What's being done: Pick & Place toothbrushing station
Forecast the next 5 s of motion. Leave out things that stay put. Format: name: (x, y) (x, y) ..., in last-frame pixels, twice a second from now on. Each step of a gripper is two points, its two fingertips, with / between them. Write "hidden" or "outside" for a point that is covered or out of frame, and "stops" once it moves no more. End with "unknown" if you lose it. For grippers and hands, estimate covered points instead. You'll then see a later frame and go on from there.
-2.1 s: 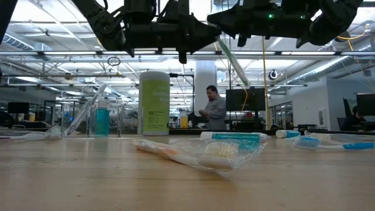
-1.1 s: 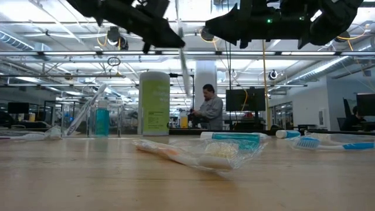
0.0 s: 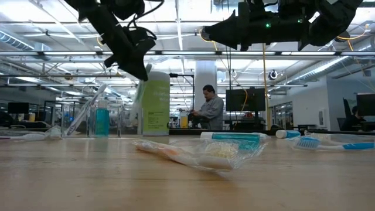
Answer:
wrapped green and white toothbrush: (140, 96) (138, 109) stops
wrapped green and white toothbrush: (52, 133) (52, 133) (52, 133) (52, 133) (52, 133) (52, 133) (52, 133) (50, 133) (47, 134) (40, 134) (40, 130)
robot's left gripper: (146, 81)/(147, 81) (146, 92)/(149, 92) (127, 83)/(133, 81) (82, 78)/(87, 77) (60, 77)/(66, 75) (33, 111)/(42, 110) (40, 125)/(51, 124) (44, 127)/(59, 125) (44, 135)/(56, 136) (46, 136)/(49, 136) (50, 130)/(50, 130)
robot's right gripper: (205, 32)/(209, 38) (205, 32)/(209, 38) (206, 27)/(211, 33) (207, 31)/(213, 36) (207, 30)/(213, 35) (208, 30)/(213, 35) (208, 27)/(213, 32) stops

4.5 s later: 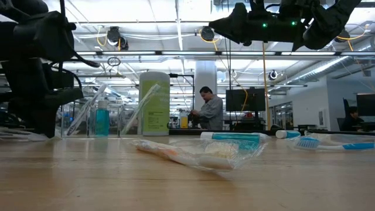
wrapped green and white toothbrush: (40, 134) (40, 130) (40, 126) (48, 129) (69, 124) (90, 117) (103, 113) (126, 102) (147, 88) (148, 95) (153, 98)
wrapped purple toothbrush: (16, 136) (18, 132) (20, 128) (23, 130) (32, 125) (44, 119) (49, 118) (63, 111) (82, 101) (76, 111) (68, 141)
robot's left gripper: (46, 136)/(49, 136) (50, 130)/(50, 130) (52, 121)/(53, 121) (47, 127)/(47, 127) (82, 110)/(82, 110) (103, 96)/(103, 96) (110, 92)/(110, 92) (122, 73)/(122, 73) (135, 52)/(135, 52) (132, 60)/(132, 59) (121, 80)/(121, 80)
robot's right gripper: (209, 25)/(214, 30) (209, 25)/(214, 30) (209, 25)/(214, 30) (208, 25)/(213, 31) (207, 27)/(212, 32) (206, 37)/(205, 42) (167, 82)/(165, 80) (136, 90)/(134, 84) (135, 87)/(133, 83) (137, 89)/(137, 88) (146, 104)/(146, 103)

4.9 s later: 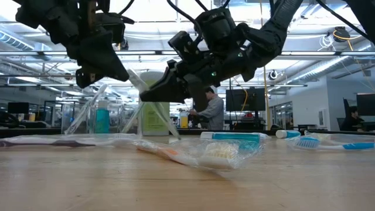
wrapped green and white toothbrush: (152, 102) (156, 80) (160, 58) (163, 41) (161, 38) (159, 36) (159, 36) (159, 36) (158, 40) (155, 47) (137, 52)
robot's left gripper: (122, 79)/(122, 79) (113, 90)/(113, 84) (115, 90)/(115, 85) (124, 52)/(126, 49) (146, 50)/(147, 47) (158, 49)/(159, 45) (163, 45)/(161, 38) (168, 47)/(168, 43) (169, 46)/(169, 45) (168, 54)/(168, 53) (145, 47)/(145, 47)
robot's right gripper: (143, 100)/(143, 99) (153, 115)/(153, 114) (153, 66)/(154, 66) (151, 25)/(152, 26) (150, 23)/(150, 24) (150, 25)/(150, 26) (151, 25)/(151, 26) (151, 26)/(151, 27) (151, 32)/(151, 33) (153, 40)/(155, 45) (178, 55)/(181, 58)

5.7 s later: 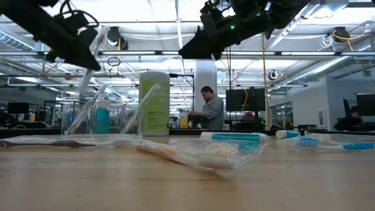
wrapped green and white toothbrush: (91, 64) (90, 78) (89, 91) (88, 102) (86, 105) stops
robot's left gripper: (101, 69)/(101, 69) (94, 90)/(95, 90) (88, 102)/(92, 100) (90, 99)/(91, 98) (87, 103)/(87, 103) (84, 107)/(86, 106) (82, 106)/(86, 104) (84, 87)/(89, 84) (115, 46)/(117, 42) (120, 40)/(122, 38) (121, 40)/(123, 37)
robot's right gripper: (180, 53)/(183, 57) (178, 49)/(182, 52) (177, 46)/(181, 49) (177, 46)/(181, 49) (177, 46)/(181, 49) (178, 47)/(181, 51) (178, 49)/(181, 52) (177, 48)/(179, 51) (222, 97)/(223, 93) (275, 115)/(271, 110) (281, 120)/(272, 117)

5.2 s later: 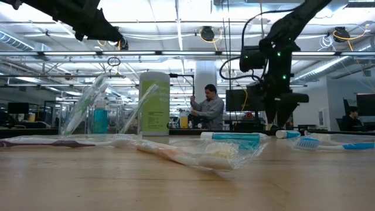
small blue mouthwash bottle: (288, 134) (292, 134) (294, 134) (294, 134) (295, 134) (297, 134) (295, 133) (287, 125) (266, 104) (237, 66) (226, 39)
robot's left gripper: (121, 40)/(123, 37) (121, 37)/(124, 35) (122, 36)/(125, 33) (122, 35)/(125, 32) (123, 34)/(125, 31) (123, 34)/(125, 31) (123, 32)/(125, 30) (123, 31)/(126, 28) (124, 31)/(126, 28) (139, 39)/(140, 36) (165, 25)/(163, 21)
robot's right gripper: (283, 127)/(273, 123) (292, 140)/(282, 135) (296, 140)/(290, 137) (285, 137)/(279, 133) (295, 135)/(285, 130) (297, 140)/(285, 134) (296, 140)/(290, 137) (289, 136)/(284, 133) (247, 93)/(247, 92) (227, 51)/(226, 54) (231, 17)/(227, 21)

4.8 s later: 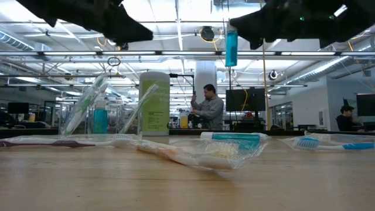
small blue mouthwash bottle: (231, 43) (218, 32) (214, 32) (213, 33) (214, 32) (209, 25) (202, 20) (191, 20) (192, 19) (192, 20) (193, 22)
robot's left gripper: (154, 36)/(153, 33) (191, 27)/(189, 17) (207, 21)/(199, 6) (206, 20)/(199, 4) (197, 39)/(195, 24) (207, 31)/(204, 14) (208, 21)/(202, 3) (205, 22)/(197, 3) (204, 18)/(199, 7) (203, 18)/(200, 9) (202, 30)/(199, 22)
robot's right gripper: (229, 23)/(227, 27) (221, 5)/(216, 10) (212, 9)/(208, 14) (212, 12)/(208, 18) (214, 9)/(210, 14) (214, 5)/(209, 11) outside outside outside outside/(193, 3) outside

